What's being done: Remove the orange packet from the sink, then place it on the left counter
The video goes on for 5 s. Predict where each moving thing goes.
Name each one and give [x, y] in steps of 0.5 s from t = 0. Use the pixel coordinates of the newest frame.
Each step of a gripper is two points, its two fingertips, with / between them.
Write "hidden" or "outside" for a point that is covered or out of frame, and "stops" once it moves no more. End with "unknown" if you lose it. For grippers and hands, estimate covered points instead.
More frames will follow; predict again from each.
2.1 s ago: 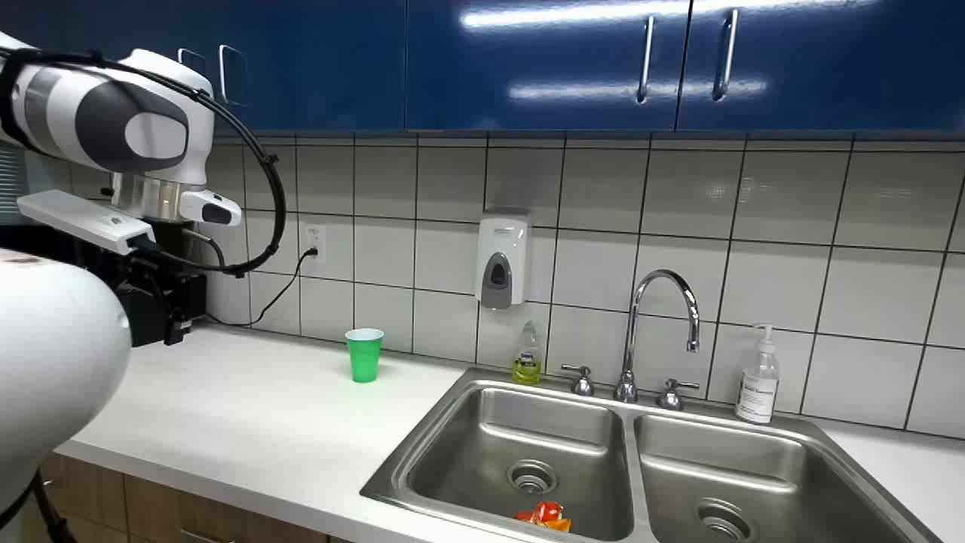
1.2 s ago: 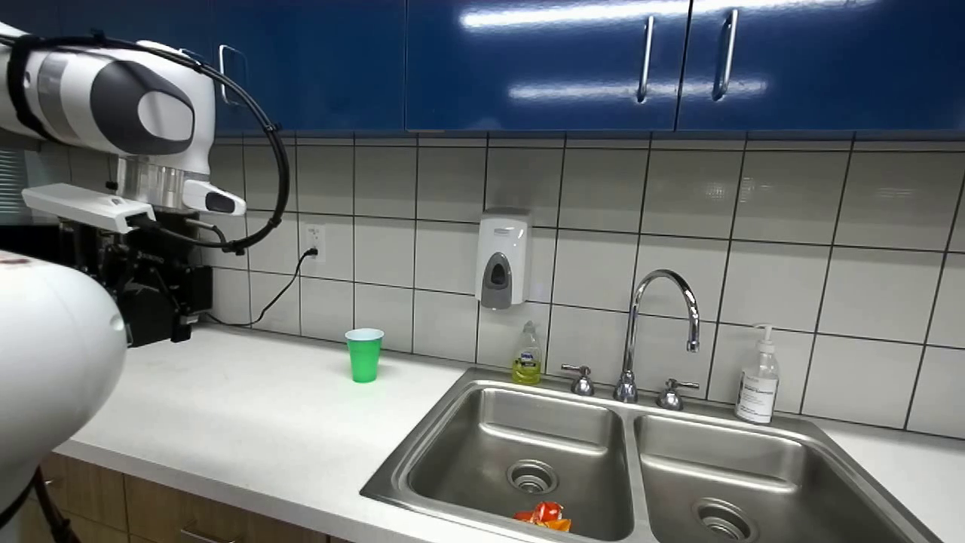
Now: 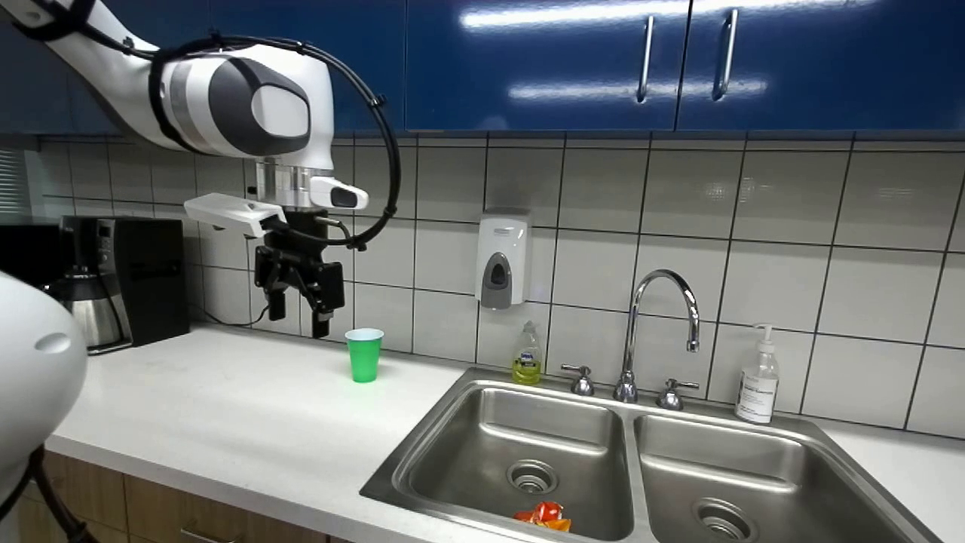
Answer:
gripper: [323, 335]/[280, 321] [386, 352]/[344, 333] [443, 383]/[400, 358] [487, 405]/[443, 379] [516, 425]/[473, 401] [533, 433]/[488, 412] [530, 434]/[486, 413] [531, 443]/[488, 422] [545, 463]/[503, 442] [555, 485]/[514, 466] [563, 507]/[521, 490]

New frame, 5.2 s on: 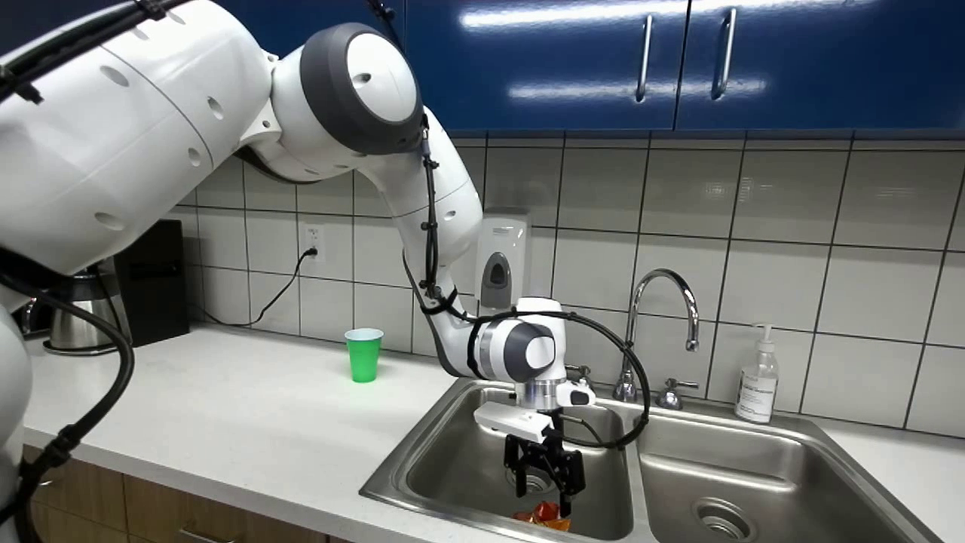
orange snack packet: [543, 522] [543, 522] [543, 522] [543, 522] [543, 522] [543, 522] [543, 522] [541, 519] [537, 487] [532, 453] [509, 428]
gripper: [566, 515]/[523, 498] [567, 520]/[524, 504] [565, 521]/[522, 506] [561, 516]/[519, 503] [559, 512]/[517, 499] [556, 519]/[518, 507] [543, 520]/[530, 515] [538, 514]/[537, 514] [540, 495]/[540, 495] [537, 445]/[537, 445] [518, 412]/[518, 412]

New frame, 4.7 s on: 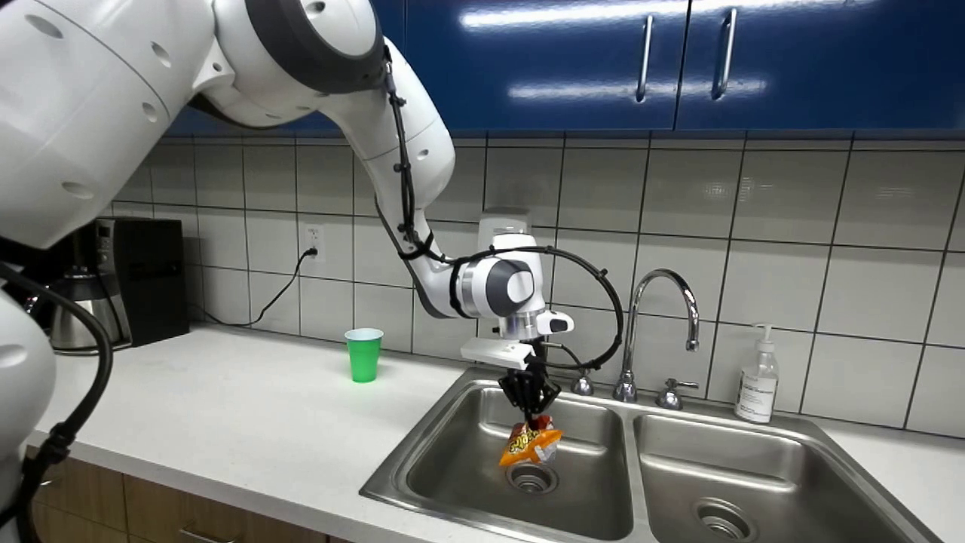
orange snack packet: [531, 442] [496, 422] [425, 422] [376, 425] [327, 427] [321, 433] [321, 434] [322, 442] stops
gripper: [534, 431]/[534, 431] [502, 410]/[501, 410] [430, 409]/[430, 409] [363, 408]/[363, 408] [331, 413]/[330, 413] [325, 419]/[324, 419] [324, 421]/[324, 421] [327, 422]/[325, 422] [343, 421]/[313, 419] [355, 406]/[310, 403] [358, 390]/[313, 385]

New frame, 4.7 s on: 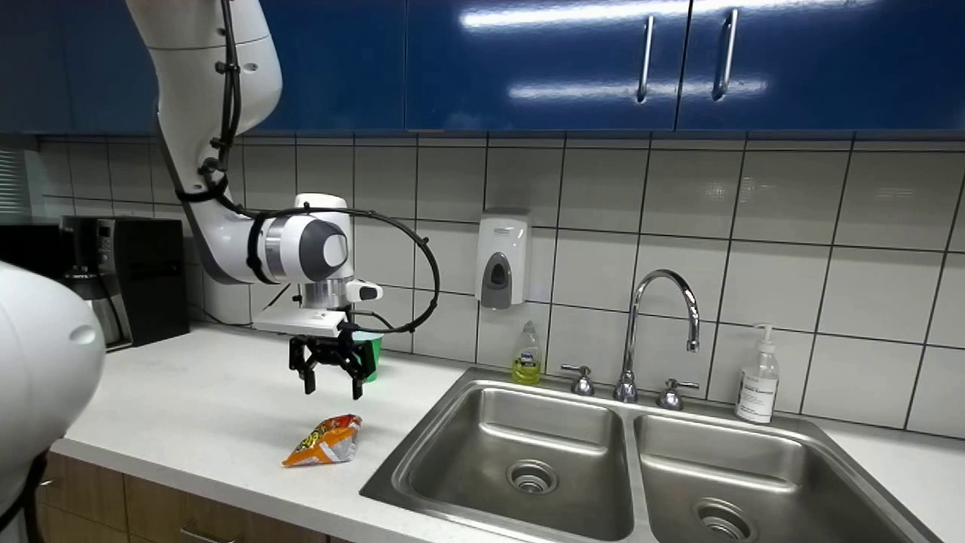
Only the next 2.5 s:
gripper: [357, 397]/[312, 393] [359, 387]/[315, 380] [361, 382]/[315, 374] [347, 389]/[298, 380] [335, 399]/[285, 389] [335, 400]/[284, 391]

